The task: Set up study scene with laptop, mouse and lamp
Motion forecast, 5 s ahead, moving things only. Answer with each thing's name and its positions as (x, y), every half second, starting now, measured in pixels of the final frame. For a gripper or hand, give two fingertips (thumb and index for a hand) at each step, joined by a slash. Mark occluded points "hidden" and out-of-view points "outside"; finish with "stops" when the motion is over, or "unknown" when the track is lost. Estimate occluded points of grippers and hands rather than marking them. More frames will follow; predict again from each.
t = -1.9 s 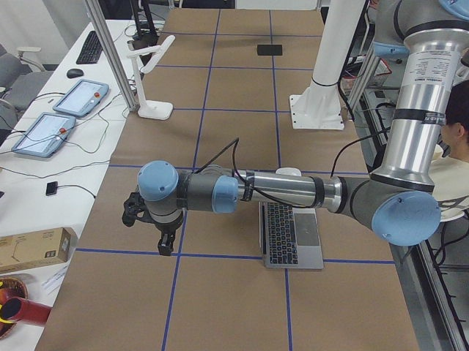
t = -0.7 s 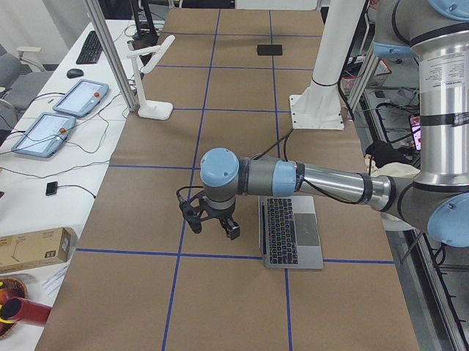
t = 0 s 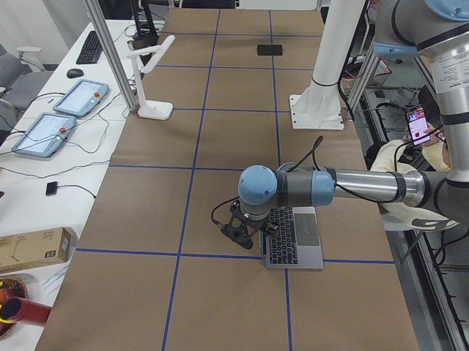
grey laptop: (284, 233) (284, 233) (284, 233) (284, 232) (276, 227) (265, 218) (238, 186) (214, 158) (206, 143) (198, 131) (192, 122)
bystander's hand: (427, 132)/(428, 123) (425, 133)/(426, 124) (423, 134)/(425, 126) (421, 135)/(424, 127) outside outside outside (406, 140)/(423, 128) stops
robot's left gripper: (268, 234)/(244, 220) (271, 220)/(246, 210) (269, 215)/(245, 207) (263, 217)/(246, 212) (255, 209)/(252, 208) (251, 191)/(249, 191) (223, 162)/(222, 161) (200, 128)/(199, 127) (192, 107)/(191, 107) (180, 94)/(179, 94) (178, 90)/(177, 90)

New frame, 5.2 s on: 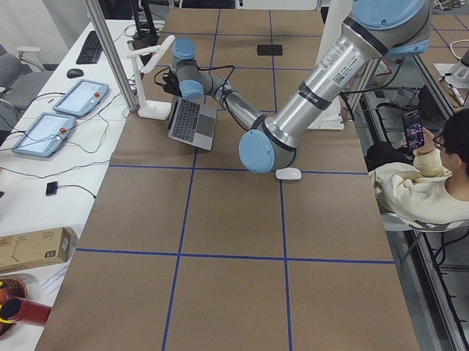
robot's left gripper: (177, 92)/(176, 91) (175, 97)/(174, 96) (178, 99)/(177, 99) (186, 106)/(173, 98) (187, 115)/(170, 102) (179, 139)/(170, 122) (184, 166)/(185, 147) (191, 179)/(197, 160) (195, 186)/(205, 168) (197, 191)/(207, 173) (197, 191)/(207, 173)
robot's right gripper: (242, 6)/(242, 0) (243, 7)/(243, 1) (243, 7)/(244, 1) (243, 7)/(243, 1) (243, 8)/(243, 2) (240, 9)/(243, 4) (242, 13)/(245, 9) (250, 30)/(253, 28) (261, 39)/(264, 36) (265, 43)/(266, 40) (265, 46)/(266, 43)

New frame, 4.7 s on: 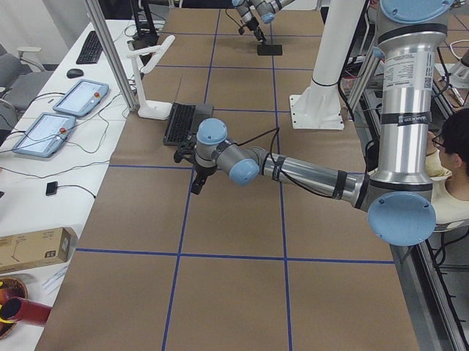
black mouse pad: (270, 50) (270, 50) (271, 51) (271, 51) (259, 48) (243, 44) (232, 45) (226, 50) (220, 54) (216, 59) (216, 69)
robot's left gripper: (197, 191)/(207, 173) (196, 191)/(207, 173) (196, 191)/(206, 172) (195, 192)/(206, 173) (194, 192)/(205, 172) (194, 193)/(205, 174) (193, 196)/(204, 175) (192, 195)/(204, 175) (191, 195)/(203, 174) (191, 198)/(204, 177) (194, 202)/(206, 181)
robot's right gripper: (265, 45)/(266, 42) (266, 47)/(267, 44) (267, 47)/(267, 46) (267, 47)/(267, 47) (261, 43)/(261, 43) (242, 35)/(242, 35) (227, 36)/(227, 36) (222, 41)/(222, 41) (220, 46)/(220, 46) (217, 52)/(217, 52) (216, 56)/(217, 54)

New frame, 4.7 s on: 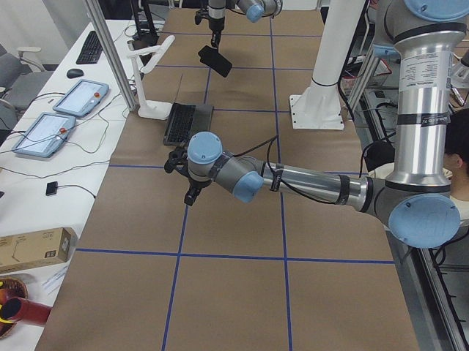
black mouse pad: (215, 61) (217, 77) (218, 91) stops
white computer mouse: hidden hidden hidden hidden hidden hidden (288, 174) (288, 174) (288, 174) (285, 167) (281, 154)
robot's left gripper: (193, 201)/(205, 180) (194, 203)/(206, 182) (196, 205)/(205, 183) (207, 196)/(210, 173) (227, 182)/(226, 162) (254, 179)/(250, 161) (268, 176)/(265, 159) (281, 179)/(280, 164) (289, 183)/(288, 168) (289, 180)/(289, 170) (288, 167)/(288, 157)
robot's right gripper: (217, 54)/(217, 54) (216, 58)/(218, 52) (217, 59)/(220, 49) (226, 59)/(228, 49) (233, 49)/(232, 39) (235, 33)/(233, 24) (237, 27)/(234, 18) stops

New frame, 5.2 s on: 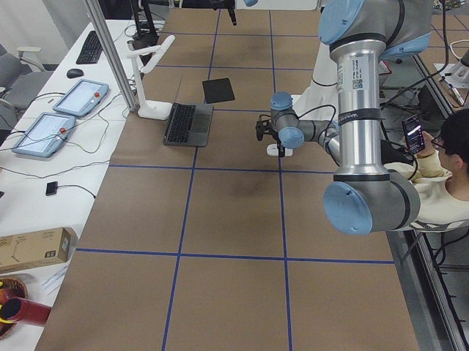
white computer mouse: (279, 151) (260, 128) (242, 105) (234, 92) (228, 81) (224, 86) (221, 90) (218, 94) (217, 96) hidden hidden
bystander's hand: (406, 144)/(423, 132) (406, 144)/(423, 132) (406, 145)/(423, 132) (406, 145)/(423, 132) (406, 145)/(423, 132) (406, 145)/(423, 132) (408, 144)/(423, 132) (414, 142)/(423, 133) stops
robot's left gripper: (283, 160)/(283, 150) (262, 136)/(263, 125) (243, 113)/(244, 103) (232, 96)/(232, 87) (229, 87)/(229, 79) (225, 93)/(225, 85) (222, 96)/(222, 89) (223, 94)/(224, 83) (229, 94)/(231, 83) (220, 114)/(224, 103) (204, 152)/(211, 139)
robot's right gripper: (236, 25)/(233, 16) (236, 23)/(233, 15) (232, 22)/(230, 15) (231, 24)/(229, 19) (232, 25)/(230, 19) (228, 24)/(227, 18) (227, 24)/(225, 18) (226, 23)/(224, 17) stops

